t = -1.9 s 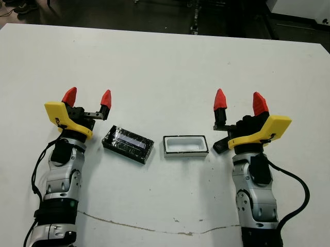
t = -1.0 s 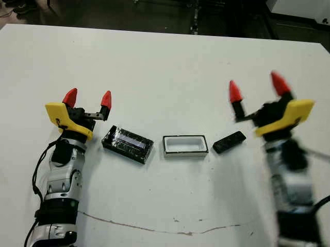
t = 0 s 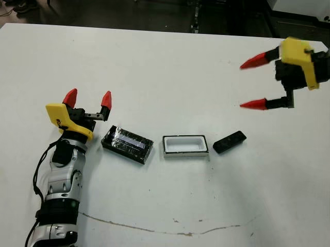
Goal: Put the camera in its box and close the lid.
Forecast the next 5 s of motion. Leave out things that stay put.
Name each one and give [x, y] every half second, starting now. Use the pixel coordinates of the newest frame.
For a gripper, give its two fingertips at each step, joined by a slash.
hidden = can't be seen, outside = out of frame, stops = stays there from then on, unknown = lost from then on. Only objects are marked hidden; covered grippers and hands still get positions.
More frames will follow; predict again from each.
right gripper: [240, 106]/[240, 68] [239, 124]/[230, 90] [238, 137]/[224, 105] [237, 144]/[223, 114] [236, 150]/[221, 120] [235, 154]/[220, 124] [233, 157]/[218, 128] [232, 159]/[217, 130] [230, 161]/[217, 132] [227, 158]/[217, 135] [224, 148]/[219, 130]

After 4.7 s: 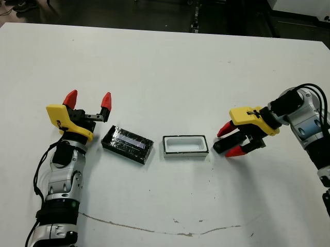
small black camera: [229, 142] [230, 133] [230, 123] [225, 118] [210, 117] [196, 116] [190, 123] [185, 128] [184, 132] [183, 135] [184, 138]
right gripper: [225, 156]/[217, 136] [223, 143]/[219, 126] [222, 129]/[222, 116] [215, 121]/[218, 109] [200, 118]/[204, 106] [185, 116]/[190, 104] [179, 124]/[183, 112] [175, 130]/[178, 117] [173, 135]/[176, 121] [173, 139]/[175, 125] [175, 142]/[176, 129]

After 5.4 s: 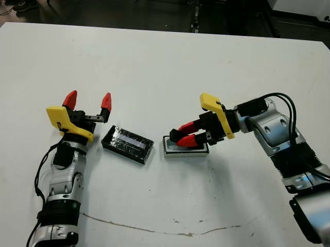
left gripper: [76, 91]/[109, 93] [77, 91]/[110, 93] [77, 90]/[111, 92] [77, 90]/[111, 92] [77, 90]/[111, 93] [77, 90]/[111, 92] [71, 82]/[107, 88] [65, 54]/[99, 81] [81, 56]/[103, 94] [110, 84]/[114, 120] [140, 112]/[125, 147]
right gripper: [176, 144]/[177, 131] [177, 146]/[177, 132] [178, 147]/[177, 134] [180, 150]/[179, 133] [186, 152]/[184, 126] [192, 126]/[201, 98] [215, 113]/[232, 101] [233, 119]/[242, 117] [237, 120]/[240, 120] stops

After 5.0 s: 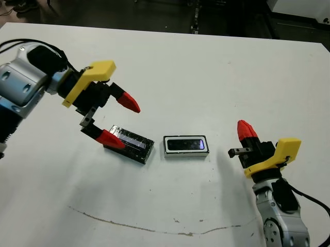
glossy black box lid: [128, 145] [128, 145] [128, 145] [128, 145] [128, 145] [128, 145] [128, 145] [129, 145] [129, 146] [135, 125] [144, 123]
left gripper: [140, 112]/[125, 147] [143, 117]/[126, 150] [143, 123]/[125, 155] [141, 127]/[123, 158] [142, 131]/[122, 161] [142, 134]/[122, 163] [141, 134]/[124, 162] [137, 135]/[128, 159] [137, 137]/[130, 159] [139, 115]/[139, 138] [144, 113]/[151, 134]

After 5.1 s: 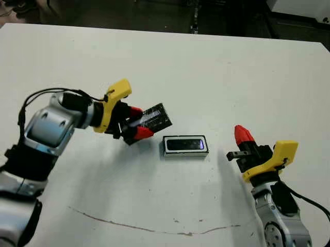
glossy black box lid: [146, 123] [150, 132] [154, 136] [161, 139] [167, 142] [170, 142] [174, 142] [179, 143] [182, 143] [185, 143] [189, 144]
left gripper: [145, 113]/[154, 134] [147, 122]/[157, 141] [152, 126]/[163, 145] [159, 128]/[169, 148] [165, 132]/[175, 152] [168, 132]/[176, 153] [173, 132]/[181, 154] [178, 133]/[185, 155] [182, 133]/[189, 156] [185, 134]/[192, 157] [189, 134]/[195, 158]

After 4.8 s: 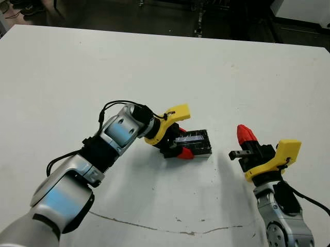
glossy black box lid: [187, 144] [191, 144] [192, 144] [194, 147] [194, 147] [193, 147] [189, 146] [186, 145] stops
left gripper: [188, 134]/[194, 157] [191, 134]/[197, 158] [193, 135]/[200, 158] [198, 136]/[200, 163] [201, 136]/[200, 167] [200, 135]/[199, 167] [193, 135]/[195, 166] [189, 134]/[192, 165] [182, 128]/[187, 160] [169, 115]/[175, 146] [159, 104]/[165, 134]

